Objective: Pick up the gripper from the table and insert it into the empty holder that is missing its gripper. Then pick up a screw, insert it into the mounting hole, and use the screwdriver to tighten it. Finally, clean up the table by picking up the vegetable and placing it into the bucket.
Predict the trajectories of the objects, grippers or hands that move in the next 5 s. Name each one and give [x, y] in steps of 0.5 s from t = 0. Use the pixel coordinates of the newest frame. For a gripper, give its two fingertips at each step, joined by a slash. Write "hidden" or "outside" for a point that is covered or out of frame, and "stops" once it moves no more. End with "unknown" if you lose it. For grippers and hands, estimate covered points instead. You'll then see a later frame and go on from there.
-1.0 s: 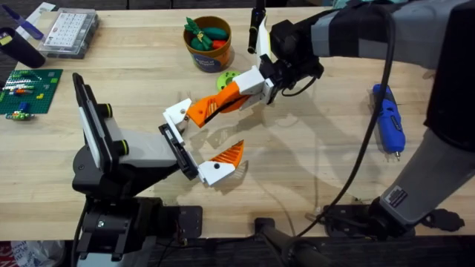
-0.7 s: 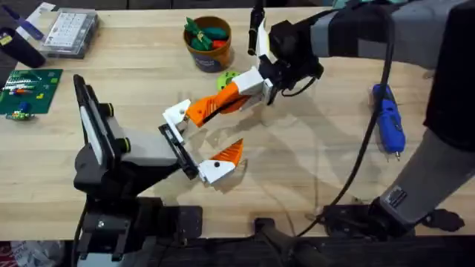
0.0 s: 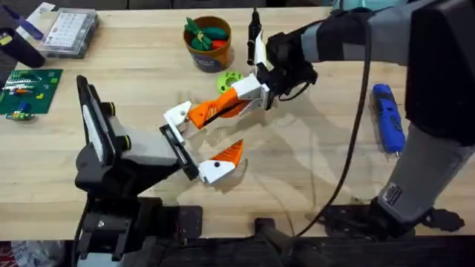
orange gripper finger: [205, 113] [204, 113] [197, 117] [191, 114] [186, 111] [186, 111] [186, 110] [186, 110] [187, 109] stops
robot's left gripper: [218, 111]/[242, 142] [218, 111]/[242, 142] [218, 109]/[242, 141] [215, 108]/[240, 137] [209, 105]/[236, 131] stops
robot's right gripper: [219, 110]/[219, 110] [218, 111]/[218, 111] [206, 113]/[206, 113] [197, 104]/[197, 104] [191, 106]/[191, 106] [189, 108]/[189, 108] [189, 108]/[189, 108] [189, 108]/[189, 108] [189, 109]/[189, 109] [188, 108]/[192, 113] [187, 109]/[194, 116]

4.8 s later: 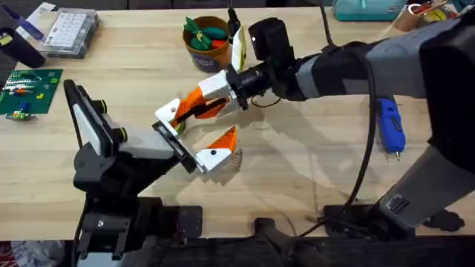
orange gripper finger: [187, 109] [194, 113] [197, 115] [199, 116] stops
robot's left gripper: [208, 105]/[236, 130] [215, 109]/[240, 138] [219, 111]/[242, 142] [219, 111]/[243, 142] [219, 111]/[243, 142] [219, 111]/[243, 142] [220, 112]/[243, 144] [222, 115]/[244, 147] [219, 113]/[242, 143] [220, 113]/[243, 145] [226, 118]/[246, 153]
robot's right gripper: [188, 108]/[193, 114] [185, 116]/[195, 127] [197, 99]/[208, 120] [227, 102]/[235, 120] [216, 111]/[223, 121] [210, 113]/[212, 116] [211, 113]/[211, 113] [207, 110]/[207, 110] [203, 109]/[203, 109] [199, 110]/[200, 111] [200, 112]/[205, 118]

